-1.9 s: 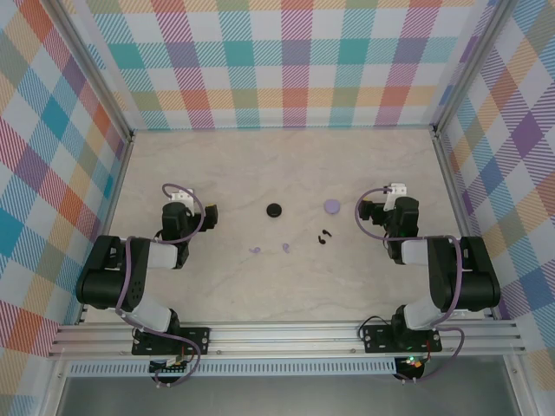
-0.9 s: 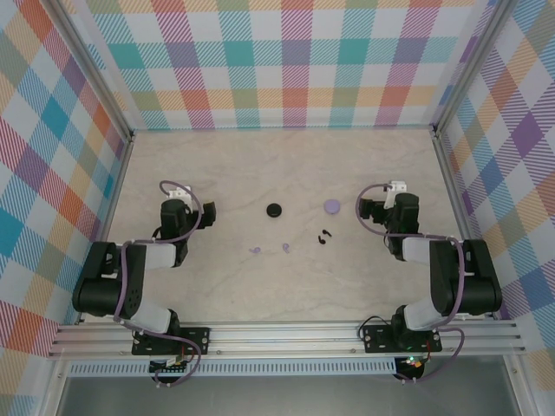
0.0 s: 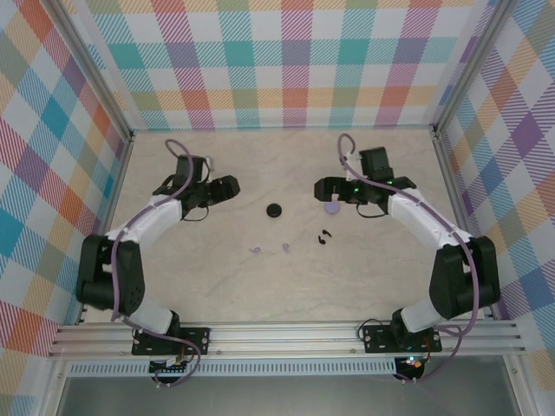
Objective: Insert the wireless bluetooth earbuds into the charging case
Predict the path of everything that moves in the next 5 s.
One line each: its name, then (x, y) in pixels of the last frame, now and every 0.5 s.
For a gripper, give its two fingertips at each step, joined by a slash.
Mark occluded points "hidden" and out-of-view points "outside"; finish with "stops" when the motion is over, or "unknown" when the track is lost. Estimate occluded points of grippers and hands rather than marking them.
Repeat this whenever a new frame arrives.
black round charging case: (274, 210) (274, 210) (274, 210) (274, 211) (275, 217) (275, 220) (275, 220) (274, 220) stops
robot's left gripper: (218, 194)/(236, 188) (254, 197)/(263, 193) (262, 202)/(271, 198) (267, 208)/(274, 205) (265, 217)/(273, 214) (263, 211)/(271, 208) (268, 208)/(276, 204) (269, 210)/(276, 207) (265, 219)/(272, 215) (260, 217)/(269, 213) (256, 222)/(266, 216)
robot's right gripper: (316, 191)/(341, 192) (290, 208)/(300, 211) (282, 207)/(289, 210) (278, 206)/(284, 210) (273, 205)/(278, 207) (281, 205)/(286, 208) (279, 219)/(284, 222) (275, 223)/(280, 226) stops

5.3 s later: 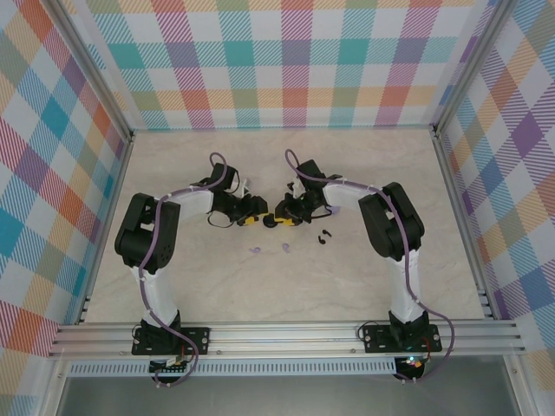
black round charging case: (270, 220) (270, 220) (270, 219) (269, 208) (269, 183) (280, 173) (290, 177) (291, 178) (290, 174) (290, 170) (290, 169)
robot's left gripper: (258, 219)/(268, 213) (261, 221)/(269, 215) (265, 220)/(272, 215) (266, 218)/(269, 215) (262, 184)/(265, 184) (280, 174)/(282, 175) (287, 176)/(288, 178) (289, 179)/(290, 181) (286, 173)/(292, 179) (288, 171)/(292, 176) (290, 169)/(292, 172)
robot's right gripper: (275, 219)/(280, 222) (275, 219)/(279, 221) (275, 219)/(278, 221) (277, 218)/(282, 221) (292, 186)/(303, 187) (294, 181)/(297, 178) (294, 184)/(295, 181) (293, 183)/(293, 181) (294, 179)/(295, 177) (294, 171)/(294, 170) (294, 171)/(294, 170)

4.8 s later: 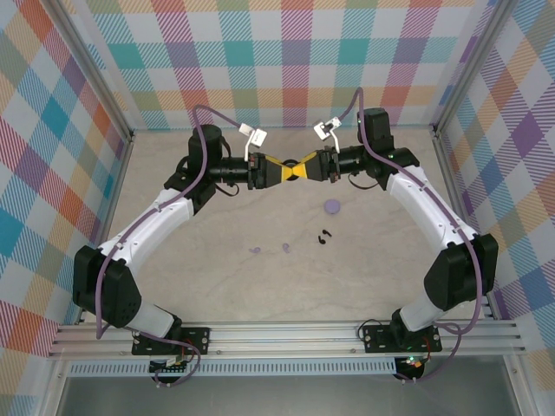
black round charging case: (290, 170) (290, 168) (290, 165) (289, 168) (288, 171) (286, 174) (289, 179) (289, 183) stops
robot's left gripper: (290, 169)/(292, 173) (290, 168)/(292, 172) (290, 166)/(292, 168) (291, 166)/(292, 167) (288, 168)/(290, 170) (285, 174)/(287, 179) (289, 180)/(290, 185) (288, 184)/(289, 189) stops
robot's right gripper: (294, 171)/(294, 170) (294, 170)/(294, 168) (294, 166)/(294, 165) (294, 166)/(295, 164) (298, 172)/(304, 163) (301, 178)/(307, 165) (292, 183)/(299, 170) (293, 180)/(302, 167) (293, 176)/(304, 163) (296, 175)/(308, 160) (311, 178)/(328, 167)

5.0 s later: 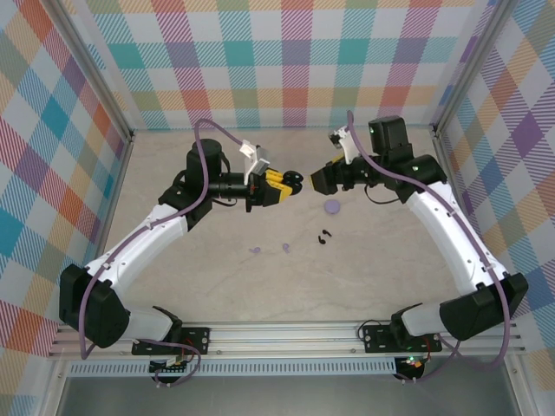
robot's right gripper: (310, 178)/(327, 167) (326, 204)/(344, 201) (321, 223)/(333, 222) (318, 226)/(328, 226) (320, 232)/(329, 231) (320, 233)/(328, 231) (324, 234)/(331, 231) (326, 233)/(331, 231) (328, 227)/(332, 226) (325, 210)/(329, 209) (321, 187)/(325, 187)

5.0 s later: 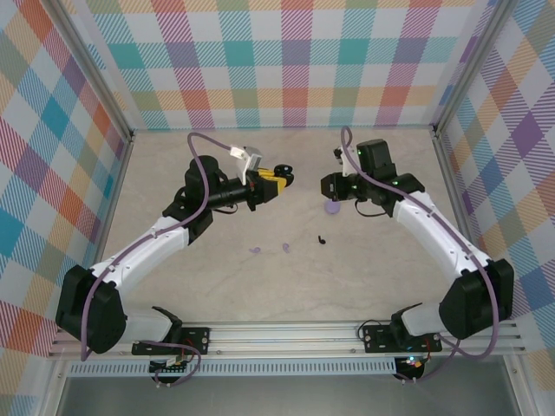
black round charging case: (283, 176) (287, 177) (293, 179) (294, 179) stops
robot's left gripper: (282, 178)/(285, 182) (286, 179)/(288, 182) (293, 182)/(294, 186) (294, 182)/(295, 186) stops
robot's right gripper: (321, 186)/(324, 186) (318, 170)/(322, 169) (304, 165)/(307, 162) (292, 168)/(295, 165) (291, 167)/(294, 164) (291, 167)/(295, 164) (291, 166)/(294, 163) (291, 169)/(295, 166) (286, 173)/(294, 165) (291, 169)/(303, 162) (301, 170)/(313, 163)

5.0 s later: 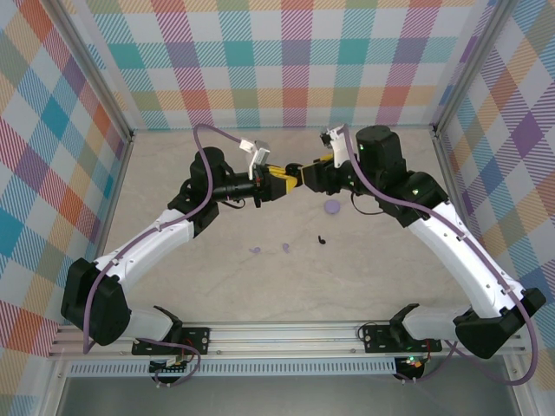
robot's right gripper: (302, 170)/(314, 164) (306, 173)/(316, 168) (298, 177)/(308, 172) (293, 175)/(302, 170) (295, 173)/(307, 167) (330, 181)/(345, 177) (320, 224)/(334, 222) (318, 243)/(330, 241) (317, 243)/(328, 241) (315, 236)/(323, 235) (314, 238)/(321, 236)

